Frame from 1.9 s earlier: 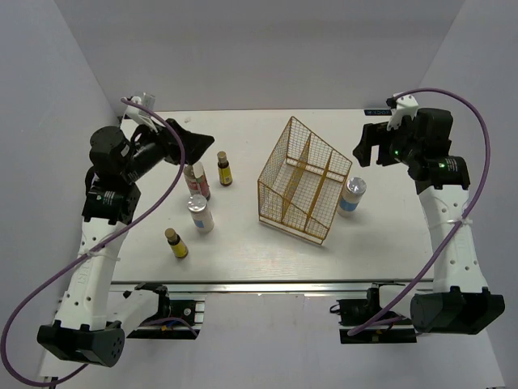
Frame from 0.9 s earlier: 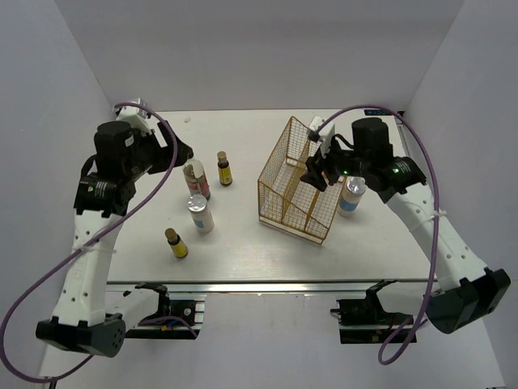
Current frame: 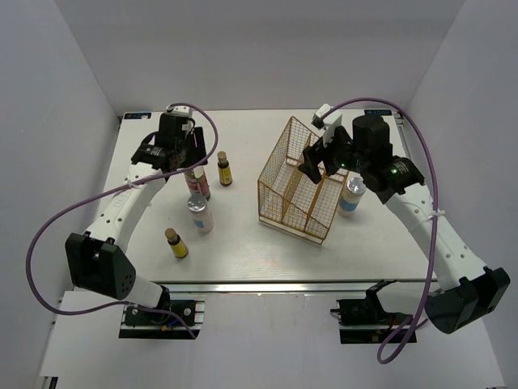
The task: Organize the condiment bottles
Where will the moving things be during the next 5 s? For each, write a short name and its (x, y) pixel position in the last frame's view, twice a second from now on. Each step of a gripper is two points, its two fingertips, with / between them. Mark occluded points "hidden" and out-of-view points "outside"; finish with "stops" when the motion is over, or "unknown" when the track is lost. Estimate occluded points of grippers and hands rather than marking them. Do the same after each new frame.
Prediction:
tall red-label sauce bottle: (195, 176) (195, 176) (195, 176) (193, 170) (194, 148) (206, 130) (231, 115) (273, 122) (286, 135) (287, 147) (286, 159)
robot's left gripper: (183, 159)/(203, 157) (182, 156)/(197, 154) (183, 158)/(194, 157) (181, 151)/(192, 150) (176, 128)/(188, 126) (179, 96)/(191, 93) (199, 80)/(209, 77) (246, 79)/(257, 77) (274, 95)/(285, 96) (285, 103)/(296, 106) (289, 125)/(300, 129)
robot's right gripper: (299, 166)/(317, 148) (300, 166)/(318, 149) (301, 167)/(319, 150) (304, 165)/(319, 150) (313, 159)/(313, 159) (316, 159)/(316, 159) (319, 158)/(319, 158) (329, 155)/(329, 155) (335, 157)/(335, 157) stops

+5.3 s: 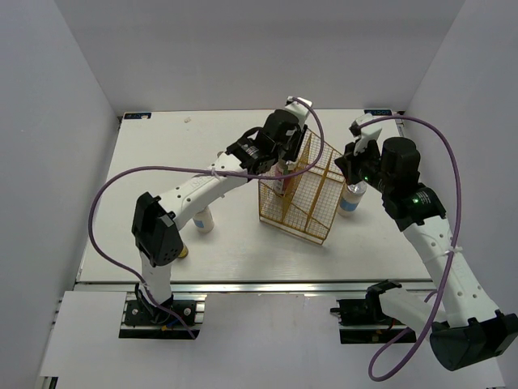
white shaker with blue label: (351, 197) (351, 197) (351, 197) (351, 197) (351, 197) (351, 197) (358, 191) (359, 174) (341, 139) (319, 151) (316, 158)
robot's left gripper: (287, 142)/(297, 146) (281, 127)/(304, 136) (281, 105)/(305, 112) (217, 141)/(243, 140) (194, 182)/(221, 178) (193, 189)/(219, 183) (193, 192)/(219, 186) (188, 199)/(215, 193) (186, 203)/(215, 196) (187, 205)/(216, 199) (189, 208)/(218, 203)
robot's right gripper: (336, 159)/(336, 159) (335, 163)/(337, 162) (326, 169)/(341, 159) (347, 177)/(368, 171) (348, 198)/(370, 189) (348, 198)/(370, 189) (351, 191)/(366, 183) (364, 161)/(381, 150) (335, 139)/(348, 128) (315, 146)/(326, 135) (312, 153)/(322, 142)

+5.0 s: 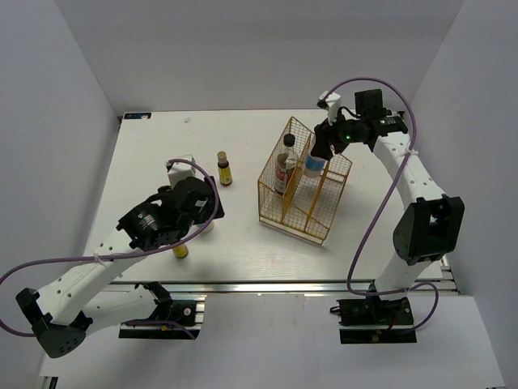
white shaker with blue label: (316, 158) (314, 168) (311, 176) (311, 177) (311, 177) (311, 177) (311, 177) (311, 177) (311, 177) (311, 177) hidden
white shaker with blue label: (201, 214) (201, 214) (201, 214) (201, 214) (201, 214) (202, 212) (211, 199) (257, 169) (305, 174) (308, 179) (305, 188)
robot's left gripper: (189, 208)/(218, 203) (191, 208)/(220, 203) (191, 210)/(220, 205) (192, 212)/(221, 209) (179, 211)/(206, 204) (191, 206)/(210, 203) (188, 191)/(209, 189) (234, 151)/(252, 155) (306, 160)/(323, 171) (299, 157)/(316, 170) (301, 168)/(317, 182)
robot's right gripper: (312, 153)/(322, 142) (309, 164)/(320, 153) (305, 169)/(319, 153) (319, 148)/(335, 129) (335, 145)/(354, 129) (336, 144)/(355, 129) (347, 135)/(347, 135) (348, 135)/(348, 135) (360, 141)/(360, 141) (360, 144)/(360, 144) (359, 145)/(359, 145)

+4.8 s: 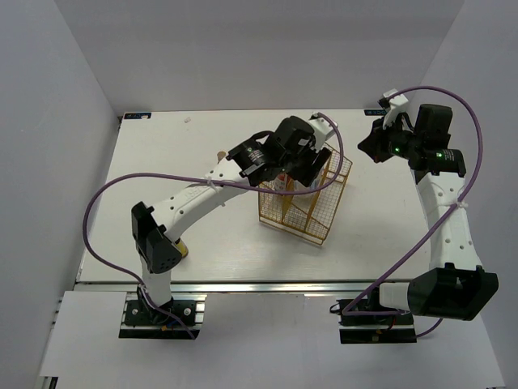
white shaker with blue label: (307, 183) (304, 195) stops
robot's left gripper: (300, 161)/(316, 175) (302, 177)/(317, 191) (301, 181)/(315, 195) (301, 182)/(315, 196) (301, 178)/(318, 194) (311, 165)/(317, 169) (211, 154)/(233, 152) (168, 176)/(189, 168) (172, 181)/(196, 173) (172, 184)/(196, 176) (172, 186)/(196, 178)
robot's right gripper: (359, 145)/(359, 145) (358, 146)/(358, 146) (358, 147)/(358, 147) (357, 148)/(357, 148) (357, 149)/(357, 149) (347, 155)/(360, 144) (288, 163)/(295, 146) (223, 148)/(235, 134) (215, 162)/(230, 148) (217, 165)/(232, 153) (219, 161)/(227, 154)

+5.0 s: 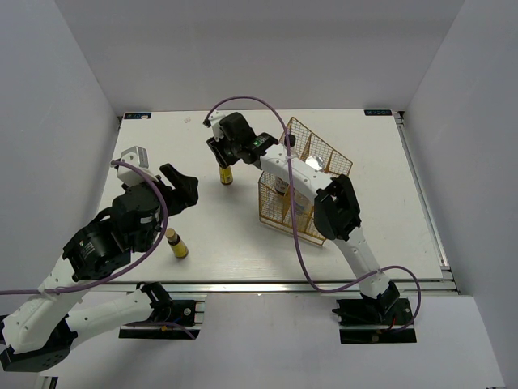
small yellow-label bottle: (225, 169) (222, 168) (228, 139) (299, 124) (346, 154) (345, 160) (336, 170) (333, 181) stops
robot's left gripper: (172, 186)/(196, 178) (172, 189)/(196, 180) (175, 197)/(200, 189) (174, 202)/(202, 194) (177, 202)/(205, 194) (177, 203)/(205, 196) (178, 205)/(205, 197) (178, 206)/(206, 198) (178, 207)/(206, 199) (177, 210)/(205, 202) (179, 213)/(186, 211)
robot's right gripper: (219, 160)/(226, 154) (216, 161)/(222, 155) (217, 122)/(223, 114) (297, 107)/(305, 100) (342, 136)/(352, 130) (342, 144)/(351, 140) (334, 153)/(341, 149) (331, 165)/(339, 161) (329, 167)/(341, 160) (328, 171)/(346, 157) (331, 162)/(333, 158)

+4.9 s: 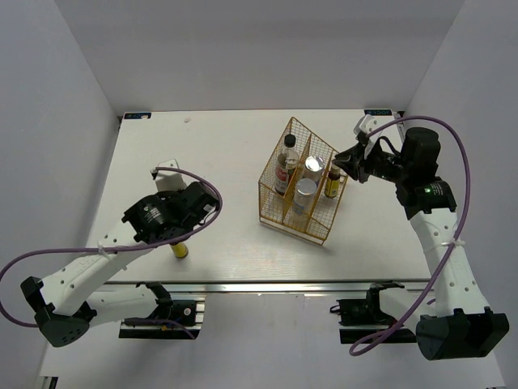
small yellow-label bottle: (176, 244) (176, 244) (176, 244) (178, 243) (179, 243) (186, 243) (205, 241) (224, 239) (267, 229) (312, 205) (322, 194)
robot's left gripper: (182, 213)/(189, 210) (163, 241)/(182, 229) (161, 246)/(179, 232) (164, 233)/(179, 223) (167, 234)/(180, 225) (169, 238)/(183, 230) (174, 236)/(183, 231) (204, 220)/(214, 218) (259, 222)/(268, 226) (309, 185)/(318, 191) (322, 177)/(331, 184)
robot's right gripper: (333, 159)/(335, 156) (325, 171)/(331, 160) (324, 172)/(331, 161) (325, 172)/(332, 161) (324, 173)/(332, 162) (324, 172)/(331, 161) (324, 171)/(332, 160) (324, 171)/(331, 160) (329, 163)/(332, 159) (353, 148)/(353, 148) (367, 146)/(367, 146)

